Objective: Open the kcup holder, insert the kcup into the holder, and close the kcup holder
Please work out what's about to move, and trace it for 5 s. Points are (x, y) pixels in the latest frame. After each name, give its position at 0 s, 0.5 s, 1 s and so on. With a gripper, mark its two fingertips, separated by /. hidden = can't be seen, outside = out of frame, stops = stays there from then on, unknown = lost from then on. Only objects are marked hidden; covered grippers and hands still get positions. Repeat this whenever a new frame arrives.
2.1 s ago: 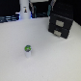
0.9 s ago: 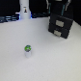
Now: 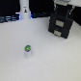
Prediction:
black k-cup holder drawer with silver handle: (61, 20) (61, 20) (61, 20) (61, 20) (61, 20) (61, 21) (60, 23) (60, 26) (59, 29) (59, 30) (59, 30)
robot gripper with teal finger pads: (55, 14)/(67, 18) (56, 18)/(67, 22) (56, 21)/(66, 25) (55, 23)/(65, 27) (56, 23)/(64, 26) (56, 24)/(64, 26) (54, 28)/(63, 31) (53, 32)/(62, 35) (51, 35)/(61, 39) (50, 37)/(61, 42) (49, 37)/(61, 44)

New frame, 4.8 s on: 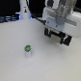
robot gripper with teal finger pads: (50, 37)/(61, 44) (48, 36)/(61, 45) (43, 33)/(54, 45) (39, 33)/(46, 48) (34, 35)/(38, 50) (30, 39)/(31, 54) (27, 44)/(27, 58) (27, 46)/(28, 59) (28, 45)/(28, 58) (28, 46)/(29, 57) (28, 48)/(28, 58)

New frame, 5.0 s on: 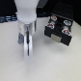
white k-cup with green lid: hidden hidden (30, 47) (38, 30) (47, 20) (54, 16) (59, 16) (61, 17) (61, 19) (60, 22) (59, 24)
robot gripper with teal finger pads: (28, 48)/(28, 58) (28, 49)/(28, 54) (30, 43)/(31, 49) (38, 26)/(40, 34) (46, 16)/(50, 23) (52, 12)/(58, 18) (57, 13)/(64, 17) (59, 14)/(66, 18) (58, 16)/(65, 20) (57, 19)/(64, 23) (57, 22)/(64, 25)

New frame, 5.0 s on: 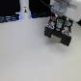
black k-cup holder drawer with silver handle: (59, 30) (59, 30) (59, 30) (59, 30) (59, 30) (59, 30) (59, 30) (59, 29) (59, 28) (60, 26) (60, 24)
robot gripper with teal finger pads: (57, 22)/(64, 25) (55, 23)/(67, 27) (56, 19)/(68, 24) (55, 22)/(68, 28) (53, 26)/(67, 32) (51, 29)/(66, 36) (51, 34)/(66, 39) (52, 39)/(65, 41) (54, 40)/(66, 41) (58, 36)/(69, 37) (62, 33)/(71, 33)

